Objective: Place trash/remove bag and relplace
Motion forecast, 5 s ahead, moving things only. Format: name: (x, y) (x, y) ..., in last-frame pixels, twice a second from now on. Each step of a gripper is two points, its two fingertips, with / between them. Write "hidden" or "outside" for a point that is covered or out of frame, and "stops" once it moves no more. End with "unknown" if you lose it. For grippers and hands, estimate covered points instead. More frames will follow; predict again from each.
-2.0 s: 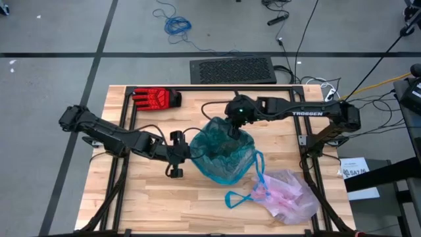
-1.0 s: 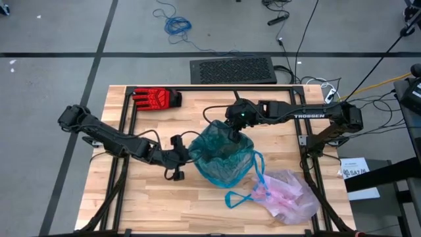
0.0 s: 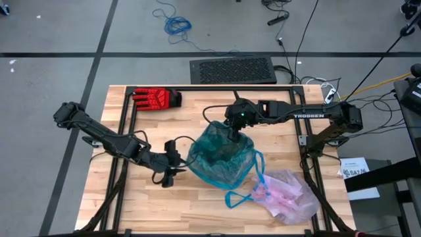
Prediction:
robot's left gripper: (186, 163)/(186, 170) (177, 155)/(177, 165) (198, 144)/(197, 153) (210, 149)/(210, 151) (209, 141)/(209, 141) (203, 141)/(203, 141) (196, 148)/(196, 148) (195, 153)/(195, 153) (195, 150)/(195, 150) (194, 148)/(194, 148) (194, 146)/(194, 146)
robot's right gripper: (225, 123)/(225, 123) (225, 123)/(225, 123) (225, 122)/(225, 122) (222, 118)/(222, 118) (227, 111)/(227, 111) (224, 108)/(224, 108) (220, 114)/(220, 114) (224, 113)/(224, 112) (242, 110)/(243, 106) (253, 149)/(253, 149) (251, 164)/(251, 164)

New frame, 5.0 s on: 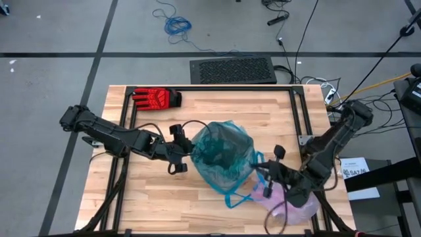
teal trash bag: (224, 156) (223, 156) (222, 155) (221, 154) (221, 153) (219, 150) (218, 147) (218, 146) (218, 146) (217, 146) (213, 145)
small trash bin: (223, 154) (223, 154) (222, 154) (221, 153) (221, 153) (219, 150) (218, 148) (218, 148) (218, 147) (217, 147) (214, 146)
robot's left gripper: (194, 146)/(194, 146) (193, 145)/(193, 145) (195, 141)/(195, 141) (195, 142)/(195, 142) (195, 139)/(195, 139) (195, 138)/(195, 138) (194, 139)/(194, 139) (193, 140)/(193, 140) (193, 138)/(193, 138) (192, 134)/(192, 134) (189, 139)/(189, 139)
robot's right gripper: (251, 164)/(251, 164) (249, 175)/(249, 175) (237, 171)/(237, 171) (239, 181)/(239, 181) (234, 180)/(234, 180) (228, 175)/(228, 175) (225, 176)/(225, 176) (224, 180)/(224, 180) (224, 188)/(224, 188) (215, 136)/(215, 136) (215, 142)/(215, 142)

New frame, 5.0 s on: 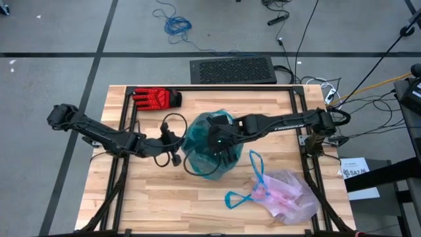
teal trash bag: (213, 145) (213, 144) (214, 144) (215, 144) (217, 143) (218, 143) (218, 144) (219, 144) (222, 146) stops
robot's right gripper: (215, 142)/(215, 142) (206, 136)/(206, 136) (210, 143)/(210, 143) (212, 148)/(212, 148) (215, 151)/(215, 151) (216, 153)/(216, 153) (216, 156)/(216, 156) (215, 154)/(215, 154) (215, 157)/(215, 157) (213, 155)/(213, 155) (210, 154)/(210, 154)

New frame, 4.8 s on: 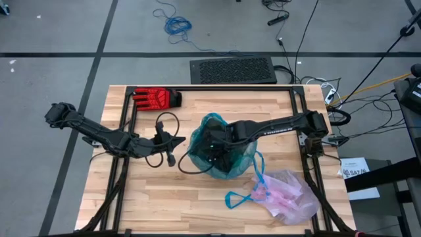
teal trash bag: (222, 147) (222, 147) (222, 148) (223, 149) (225, 150) (226, 149) (226, 149) (224, 150) (221, 152) (218, 154) (216, 155)
robot's left gripper: (185, 139)/(185, 139) (185, 139)/(185, 139) (185, 139)/(185, 139) (186, 140)/(186, 140) (186, 141)/(186, 141) (191, 147)/(191, 147) (191, 151)/(191, 151) (189, 148)/(189, 148) stops
robot's right gripper: (212, 155)/(212, 155) (209, 150)/(209, 150) (213, 124)/(213, 124) (216, 114)/(216, 114) (217, 116)/(217, 116) (233, 100)/(233, 100) (253, 118)/(253, 118) (261, 125)/(261, 125) (258, 138)/(258, 138) (240, 152)/(240, 152) (252, 150)/(252, 150)

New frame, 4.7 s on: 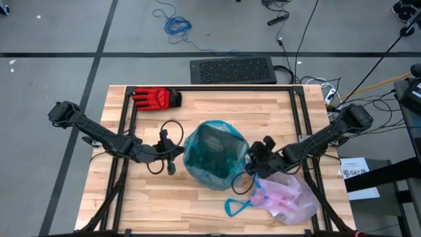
robot's right gripper: (244, 151)/(244, 151) (258, 152)/(258, 152) (260, 148)/(260, 148) (253, 148)/(253, 148) (245, 144)/(245, 144) (239, 149)/(239, 149) (235, 159)/(235, 159) (246, 168)/(246, 168) (236, 169)/(236, 169) (230, 167)/(230, 167) (230, 167)/(230, 167)

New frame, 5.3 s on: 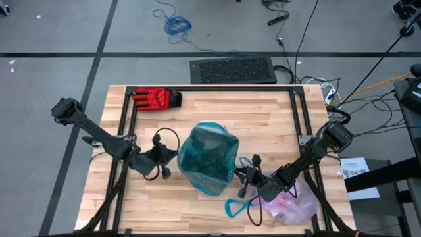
robot's left gripper: (180, 152)/(180, 153) (183, 161)/(183, 161) (186, 158)/(186, 158) (188, 160)/(188, 160) (187, 158)/(187, 158) (184, 163)/(184, 163) (178, 165)/(178, 165) (172, 160)/(172, 160) (171, 171)/(171, 171) (167, 143)/(167, 143) (177, 152)/(177, 152)
robot's right gripper: (230, 168)/(230, 168) (231, 171)/(231, 171) (229, 173)/(229, 173) (227, 173)/(227, 173) (228, 172)/(228, 172) (230, 182)/(230, 182) (226, 172)/(226, 172) (225, 170)/(225, 170) (225, 170)/(225, 170) (225, 170)/(225, 170) (223, 167)/(223, 167)

